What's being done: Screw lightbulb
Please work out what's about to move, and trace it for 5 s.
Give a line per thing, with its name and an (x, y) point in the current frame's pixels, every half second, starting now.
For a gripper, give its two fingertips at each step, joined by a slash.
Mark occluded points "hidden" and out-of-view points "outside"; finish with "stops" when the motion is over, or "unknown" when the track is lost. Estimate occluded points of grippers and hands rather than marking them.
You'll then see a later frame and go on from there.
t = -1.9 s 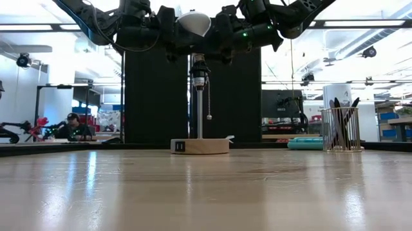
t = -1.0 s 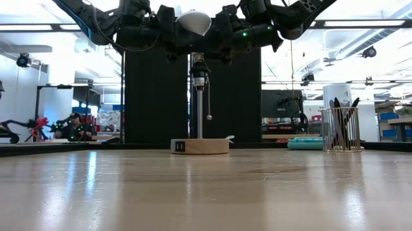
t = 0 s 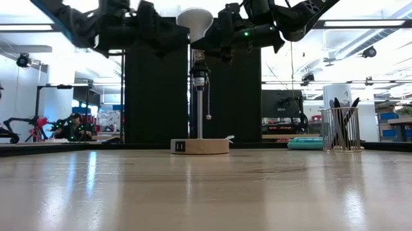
white light bulb: (196, 33) (199, 34) (201, 36) (199, 39) (198, 41) (200, 40) (202, 42) (204, 44) (203, 47) stops
left gripper: (189, 36)/(184, 46) (192, 54)/(187, 62) (196, 69)/(192, 75) (205, 74)/(200, 78) (206, 74)/(203, 76) (205, 72)/(202, 74) (208, 74)/(202, 76) (210, 76)/(202, 78) (207, 76)/(193, 80) (205, 79)/(193, 84) (203, 81)/(200, 85)
right gripper: (191, 45)/(192, 48) (193, 46)/(194, 49) (194, 48)/(195, 51) (192, 51)/(194, 54) (191, 54)/(193, 56) (192, 53)/(194, 55) (194, 55)/(195, 57) (196, 57)/(197, 60) (195, 60)/(197, 62) stops

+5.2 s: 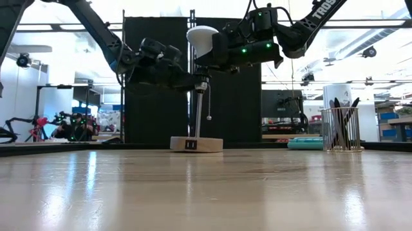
lamp with wooden base: (199, 110) (199, 110) (199, 110) (200, 109) (205, 111) (207, 111) (206, 111) (205, 111) (203, 111) (187, 109) (191, 109)
left gripper: (202, 80)/(203, 84) (205, 85)/(207, 86) (207, 87)/(208, 87) (208, 87)/(207, 88) (212, 88)/(207, 89) (214, 88)/(204, 89) (214, 85)/(203, 87) (206, 80)/(191, 83) (203, 75)/(190, 79) (204, 71)/(194, 74) (206, 72)/(197, 74)

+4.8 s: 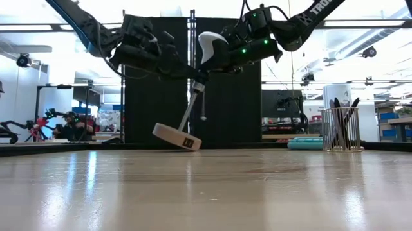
white light bulb: (209, 51) (206, 45) (203, 48) (200, 51) (198, 52) (196, 53) (194, 54) (192, 54) (191, 54) stops
lamp with wooden base: (186, 112) (198, 105) (195, 108) (192, 112) (189, 113) stops
left gripper: (207, 75)/(197, 77) (206, 67)/(196, 71) (193, 71)/(183, 75) (180, 75)/(170, 79) (175, 74)/(165, 78) (175, 68)/(166, 73) (175, 62)/(166, 69) (181, 60)/(173, 66) (191, 62)/(183, 66) (189, 65)/(185, 66) (190, 66)/(185, 66)
right gripper: (199, 66)/(200, 67) (198, 60)/(199, 62) (195, 63)/(196, 65) (192, 66)/(193, 67) (190, 67)/(192, 69) (188, 67)/(191, 69) (186, 66)/(191, 69) (185, 65)/(191, 68) (185, 62)/(191, 67) (185, 59)/(191, 63) (183, 51)/(191, 56)

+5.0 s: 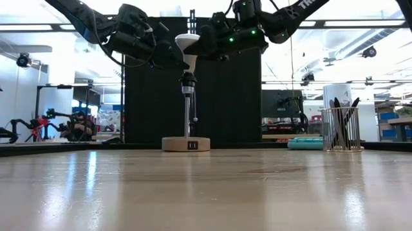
white light bulb: (189, 52) (188, 51) (188, 50) (188, 50) (189, 49) (188, 48) (187, 46) (191, 39) (194, 25) (197, 11) (198, 3)
lamp with wooden base: (187, 112) (187, 113) (188, 113) (188, 113) (187, 113) (187, 114) (187, 114) (191, 109) (199, 98) (208, 88) (206, 74)
left gripper: (190, 66)/(185, 66) (190, 66)/(185, 66) (190, 66)/(185, 66) (183, 67)/(178, 69) (175, 68)/(168, 72) (176, 78)/(169, 81) (188, 90)/(183, 93) (198, 86)/(193, 88) (204, 73)/(199, 75) (211, 60)/(206, 63) (206, 46)/(202, 49)
right gripper: (183, 51)/(191, 56) (182, 52)/(189, 56) (180, 52)/(188, 55) (181, 51)/(188, 54) (182, 50)/(188, 53) (181, 48)/(187, 51) (181, 46)/(186, 50) (187, 39)/(190, 43) (192, 25)/(193, 31) (198, 11)/(196, 18) (198, 3)/(195, 11)

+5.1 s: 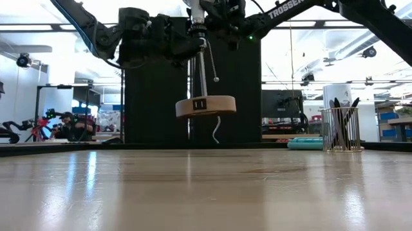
white light bulb: (198, 3) (198, 2) (197, 2) (194, 8) (191, 12) (188, 16) (185, 21) (182, 26) (181, 31) stops
lamp with wooden base: (204, 71) (198, 70) (198, 70) (196, 73) (192, 75) (186, 78) (178, 79) (178, 81) (179, 85) (175, 86) (178, 84)
left gripper: (205, 42)/(200, 46) (203, 42)/(199, 46) (203, 43)/(199, 46) (202, 47)/(196, 49) (198, 51)/(192, 53) (194, 54)/(186, 55) (187, 55)/(179, 57) (185, 59)/(177, 60) (185, 64)/(177, 65) stops
right gripper: (198, 1)/(195, 10) (198, 1)/(195, 9) (196, 1)/(194, 9) (192, 8)/(192, 15) (188, 13)/(190, 20) (183, 19)/(186, 24) (177, 26)/(181, 29) (175, 32)/(179, 35) (175, 39)/(178, 41) (176, 45)/(179, 46) (179, 49)/(181, 50)

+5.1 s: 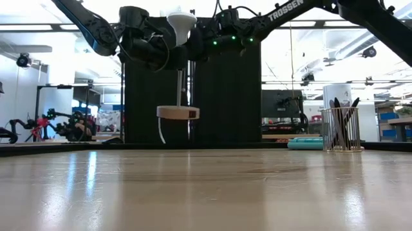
white light bulb: (182, 30) (181, 26) (179, 22) (175, 19) (170, 15) (167, 12) (167, 8) (167, 7) (167, 6) (167, 3) (165, 1)
lamp with wooden base: (179, 83) (185, 82) (190, 82) (196, 87) (202, 91) (206, 96) (209, 94) (209, 94) (209, 96) (208, 96) (205, 94)
left gripper: (185, 62)/(177, 64) (190, 62)/(182, 64) (195, 62)/(188, 64) (199, 62)/(192, 66) (204, 62)/(197, 68) (208, 62)/(200, 70) (210, 60)/(202, 68) (211, 60)/(203, 68) (212, 60)/(203, 68) (214, 58)/(205, 67) (214, 53)/(205, 65)
right gripper: (180, 49)/(182, 51) (183, 44)/(188, 48) (186, 38)/(193, 43) (187, 28)/(196, 33) (189, 19)/(199, 22) (192, 6)/(203, 10) (196, 0)/(207, 0) (210, 14)/(201, 2) (195, 19)/(189, 2) (194, 19)/(189, 3) (190, 8)/(187, 0)

